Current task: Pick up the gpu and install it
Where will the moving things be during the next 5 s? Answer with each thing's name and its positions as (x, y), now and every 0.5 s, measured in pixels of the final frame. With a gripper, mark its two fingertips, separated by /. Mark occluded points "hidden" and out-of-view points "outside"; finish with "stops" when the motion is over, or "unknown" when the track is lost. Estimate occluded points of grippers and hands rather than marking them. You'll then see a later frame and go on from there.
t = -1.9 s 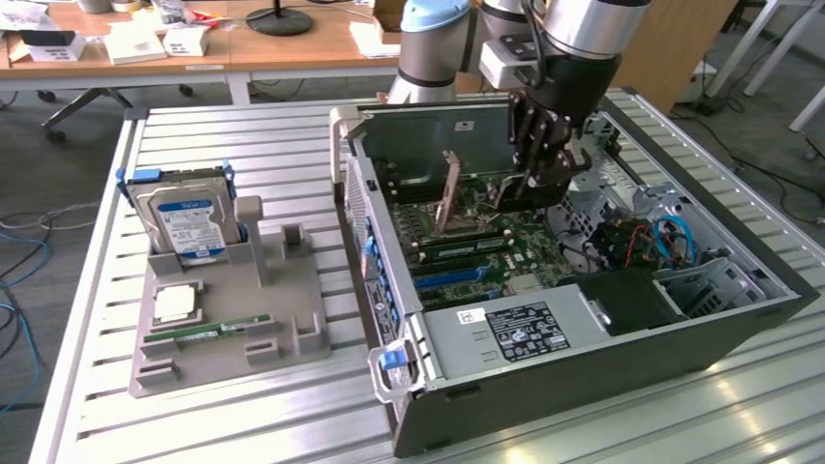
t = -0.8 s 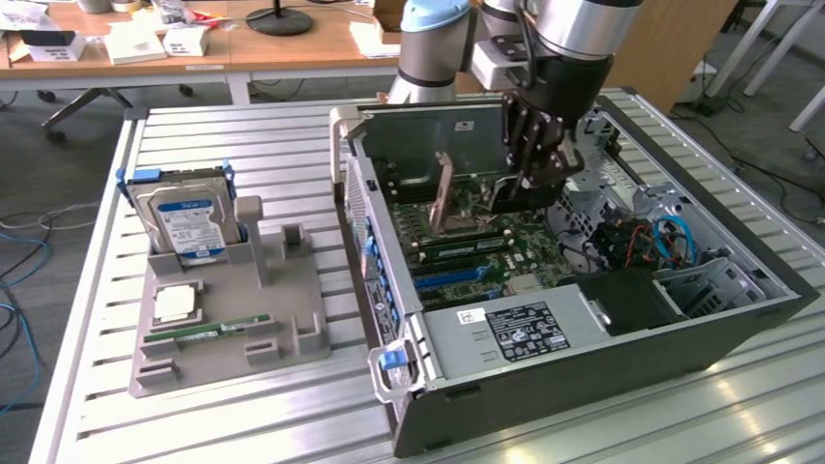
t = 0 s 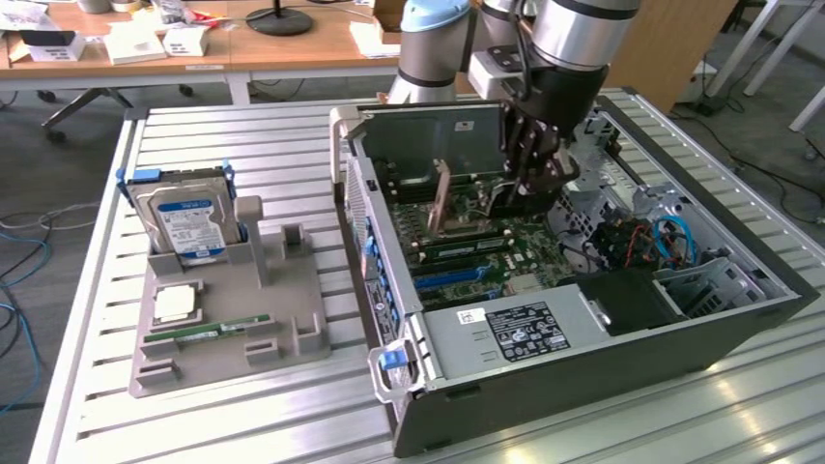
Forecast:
graphics card with metal bracket: (494, 205) (493, 209) (491, 212) (490, 215) (489, 218) (488, 218) (486, 218) (483, 219) stops
gripper: (508, 195)/(514, 205) (507, 198)/(512, 208) (506, 201)/(511, 211) (505, 204)/(510, 214) (503, 207)/(509, 217) stops

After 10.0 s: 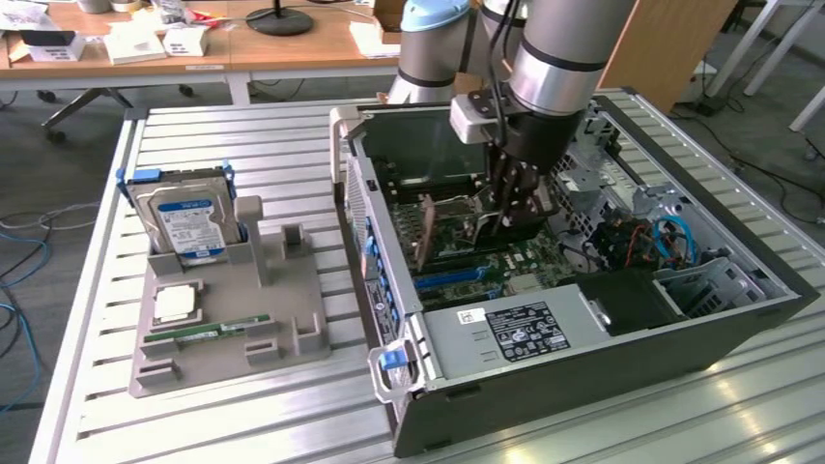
graphics card with metal bracket: (478, 237) (477, 237) (475, 237) (474, 238) (472, 239) (470, 240) (469, 241) (467, 243) stops
gripper: (494, 224)/(499, 234) (492, 225)/(497, 235) (490, 225)/(495, 235) (489, 227)/(494, 237) (487, 227)/(493, 237) (485, 228)/(490, 237) (482, 228)/(487, 238) (480, 229)/(485, 239) stops

